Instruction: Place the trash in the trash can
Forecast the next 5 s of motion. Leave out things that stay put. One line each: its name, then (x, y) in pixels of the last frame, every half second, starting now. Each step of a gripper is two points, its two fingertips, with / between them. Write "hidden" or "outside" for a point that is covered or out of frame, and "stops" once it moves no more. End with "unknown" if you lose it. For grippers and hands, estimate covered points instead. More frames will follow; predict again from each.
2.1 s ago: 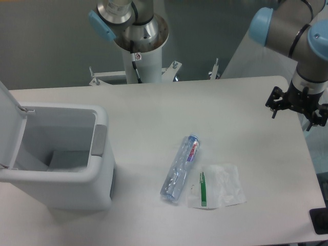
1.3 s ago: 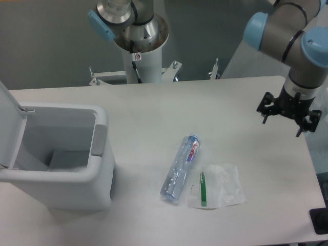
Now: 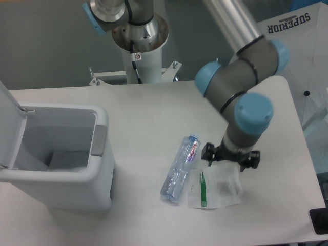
white plastic bag with green stripe: (217, 186) (217, 186) (217, 186) (220, 188) (220, 193) (212, 202) (179, 190) (139, 173) (100, 155) (64, 138) (30, 122)
gripper: (240, 168)/(211, 163) (230, 179)/(201, 174) (223, 182)/(195, 178) (212, 184)/(205, 183) (211, 186)/(211, 186) (219, 192)/(219, 192) (206, 182)/(206, 182) (168, 171)/(168, 171) (120, 137)/(120, 137) (60, 113)/(60, 113) (44, 102)/(44, 102)

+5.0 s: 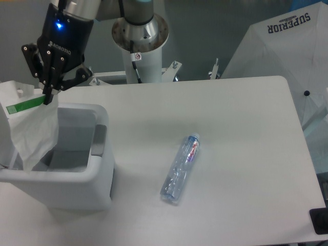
white plastic bag with green stripe: (30, 122) (59, 153) (67, 161) stops
gripper: (44, 102)/(44, 102) (74, 112)/(33, 93) (152, 115)/(108, 104) (208, 137)/(170, 133) (223, 158)/(189, 154) (210, 170)/(178, 166) (203, 173)/(173, 167) (193, 171)/(165, 165) (197, 188)/(169, 180) (192, 191)/(165, 183) (189, 193)/(162, 185)

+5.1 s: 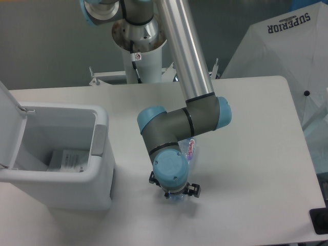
clear plastic bottle: (180, 168) (181, 168) (184, 169) (187, 169) (176, 161) (148, 150) (92, 140) (50, 144) (44, 152) (57, 148) (65, 159)
gripper: (188, 193)/(162, 185) (185, 192)/(167, 187) (185, 194)/(171, 190) (193, 194)/(176, 191) (179, 184)/(157, 178) (153, 174)/(125, 165) (97, 156)/(68, 140) (37, 160)/(10, 142) (42, 158)/(7, 133) (61, 155)/(20, 126) (156, 155)/(112, 134)

